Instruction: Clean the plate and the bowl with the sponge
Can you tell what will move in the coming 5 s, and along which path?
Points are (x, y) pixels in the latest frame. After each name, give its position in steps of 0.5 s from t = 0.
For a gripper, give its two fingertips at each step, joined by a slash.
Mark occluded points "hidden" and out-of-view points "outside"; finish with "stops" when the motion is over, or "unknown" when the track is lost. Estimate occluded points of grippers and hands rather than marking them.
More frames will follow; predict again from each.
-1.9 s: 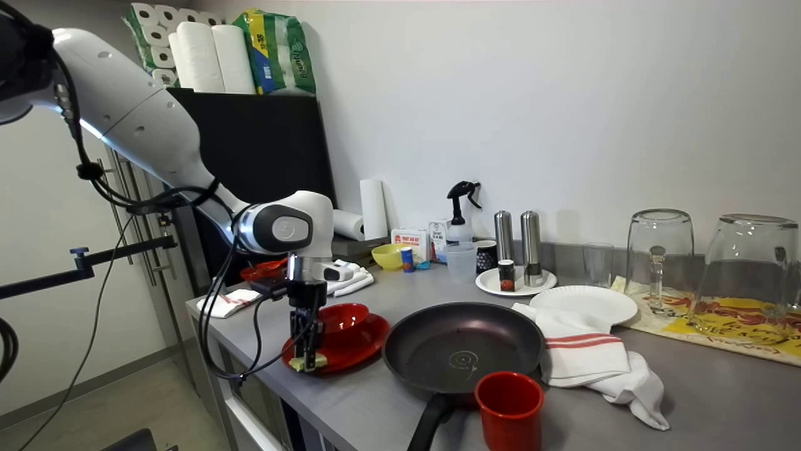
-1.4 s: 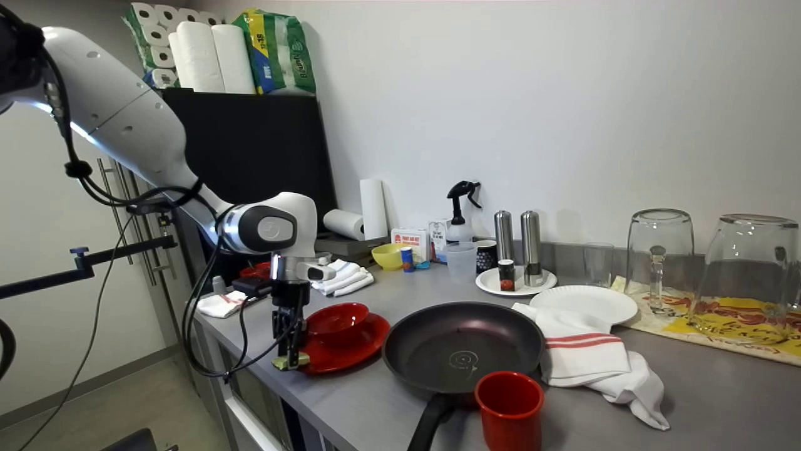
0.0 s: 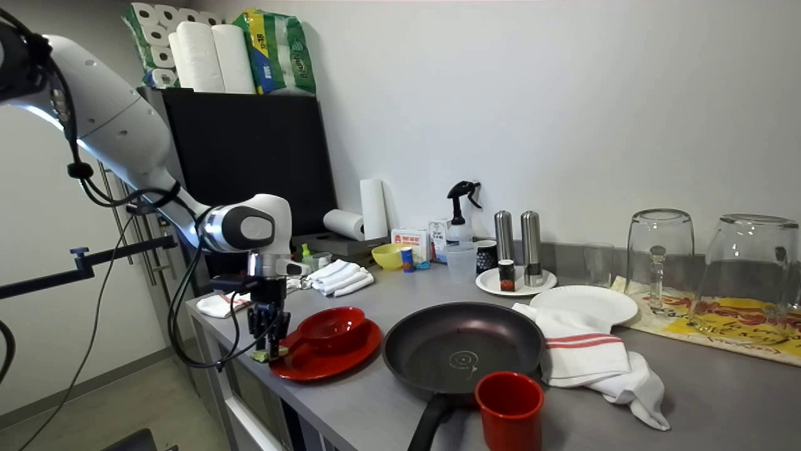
yellow-green sponge: (269, 356) (283, 362) (296, 367) (310, 367) (319, 363) (323, 358) (326, 349) (326, 340) (322, 334) (326, 337) (337, 341)
red plate: (325, 350) (325, 350) (325, 350) (325, 350) (329, 348) (334, 345) (341, 339) (348, 333) stops
red bowl: (332, 328) (332, 328) (332, 328) (334, 327) (339, 323) (344, 320) (351, 317) (356, 314) stops
gripper: (274, 359)/(263, 356) (286, 366)/(275, 361) (299, 374)/(290, 367) (314, 373)/(305, 367) (323, 370)/(315, 364) (327, 364)/(319, 359) (329, 353)/(320, 350) (333, 344)/(323, 341) (325, 337)/(316, 334) (326, 339)/(318, 335) (348, 351)/(339, 347)

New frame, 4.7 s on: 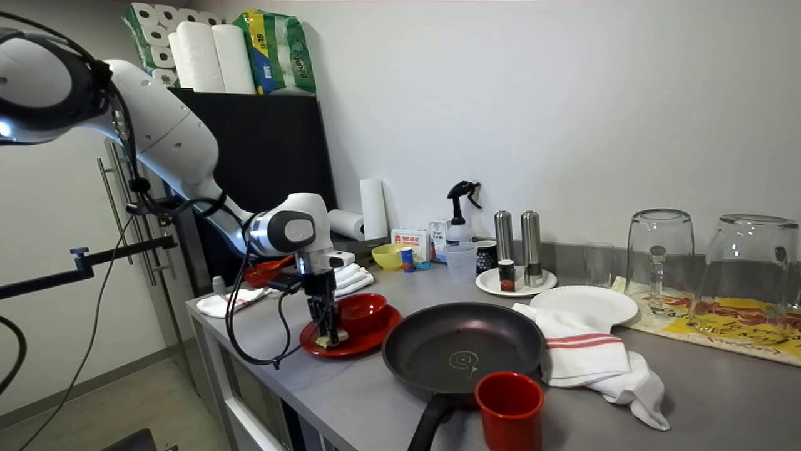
yellow-green sponge: (332, 340) (342, 343) (349, 345) (336, 340) (327, 336) (335, 339) (349, 342) (364, 342) (365, 341) (353, 341) (334, 338)
red bowl: (357, 312) (365, 313) (371, 313) (365, 313) (360, 312) (366, 313) (373, 313) (378, 312) (379, 311) (374, 312) (365, 313)
gripper: (336, 345)/(327, 341) (353, 352)/(345, 348) (354, 352)/(345, 348) (338, 348)/(332, 342) (328, 344)/(322, 335) (333, 346)/(328, 337) (352, 349)/(344, 344) (370, 345)/(361, 346) (373, 343)/(364, 346) (357, 347)/(349, 343) (333, 346)/(327, 338)

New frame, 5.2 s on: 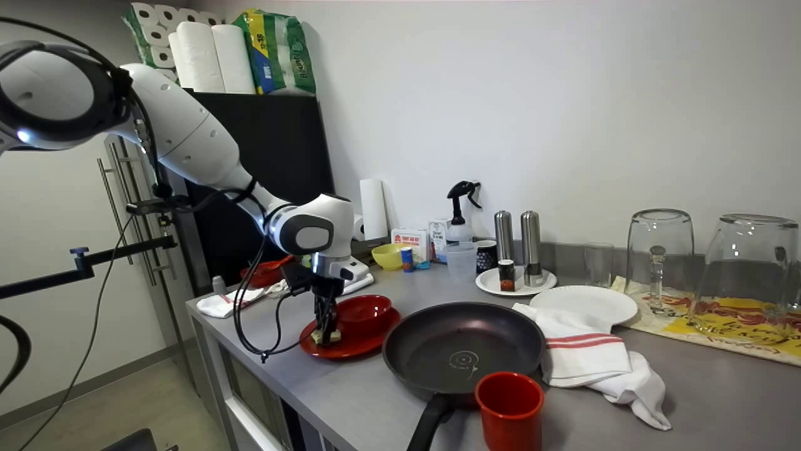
yellow-green sponge: (325, 337) (331, 337) (337, 336) (347, 336) (368, 337) (383, 337) (386, 337) (380, 341) (368, 346) (358, 349) (356, 349)
red plate: (350, 332) (355, 332) (359, 331) (363, 330) (367, 330) (365, 334) (363, 335) (360, 336) (356, 338) stops
red bowl: (362, 313) (366, 313) (370, 313) (376, 311) (386, 305) (388, 301) (387, 301) (384, 303) (379, 308) stops
gripper: (326, 345)/(321, 335) (316, 342)/(313, 331) (324, 344)/(320, 333) (350, 345)/(343, 337) (375, 341)/(366, 339) (390, 339)/(381, 341) (393, 337)/(385, 340) (389, 340)/(381, 343) (372, 348)/(364, 351) (362, 352)/(354, 353) (360, 350)/(352, 351)

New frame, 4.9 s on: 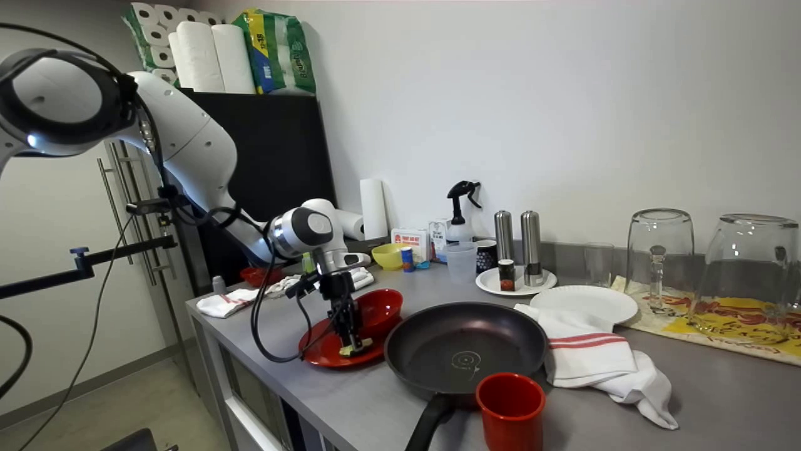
yellow-green sponge: (355, 348) (359, 351) (361, 351) (363, 351) (363, 353) (359, 356) (351, 358) (342, 361) (334, 363) (328, 361) (323, 359)
gripper: (360, 350)/(352, 351) (363, 353)/(354, 354) (366, 356)/(357, 358) (367, 352)/(359, 354) (367, 355)/(359, 357) (363, 359)/(356, 359) (355, 361)/(348, 361) (344, 365)/(337, 364) (336, 367)/(329, 365) (332, 363)/(325, 362) (327, 361)/(320, 360)

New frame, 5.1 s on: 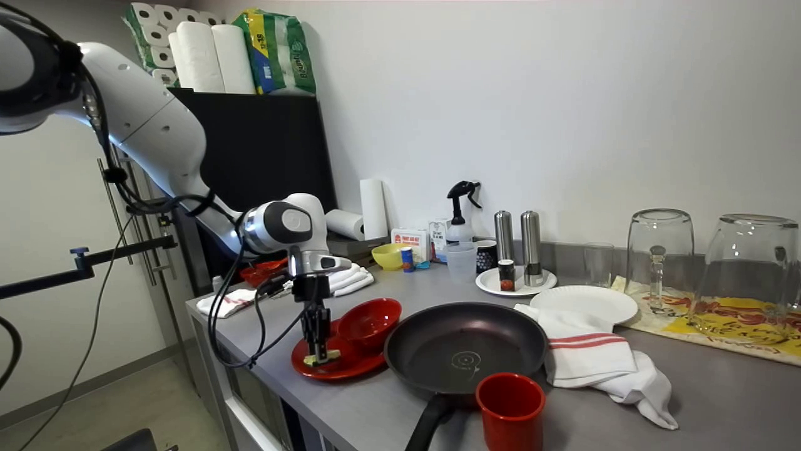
yellow-green sponge: (322, 358) (311, 363) (305, 363) (299, 358) (298, 349) (298, 342) (304, 338) (309, 335) (315, 331) (327, 325) (338, 319)
gripper: (325, 362)/(318, 361) (313, 367)/(307, 366) (307, 368)/(300, 366) (301, 363)/(294, 361) (299, 355)/(293, 349) (298, 348)/(292, 340) (301, 344)/(296, 334) (306, 344)/(301, 333) (315, 339)/(310, 329) (327, 333)/(321, 323) (342, 326)/(335, 316)

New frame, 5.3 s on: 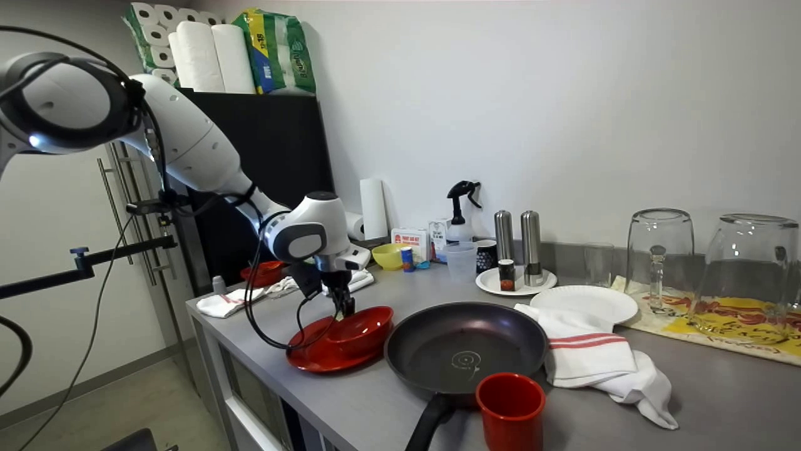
yellow-green sponge: (344, 316) (351, 317) (353, 321) (349, 323) (340, 323) (327, 323) (316, 323) (312, 318) (310, 313) (321, 309) (334, 319)
gripper: (348, 324)/(341, 315) (358, 323)/(350, 315) (359, 330)/(350, 323) (356, 332)/(347, 325) (347, 334)/(338, 327) (329, 331)/(320, 325) (319, 331)/(309, 324) (319, 327)/(309, 321) (311, 320)/(301, 314) (328, 308)/(317, 303) (339, 329)/(330, 323)

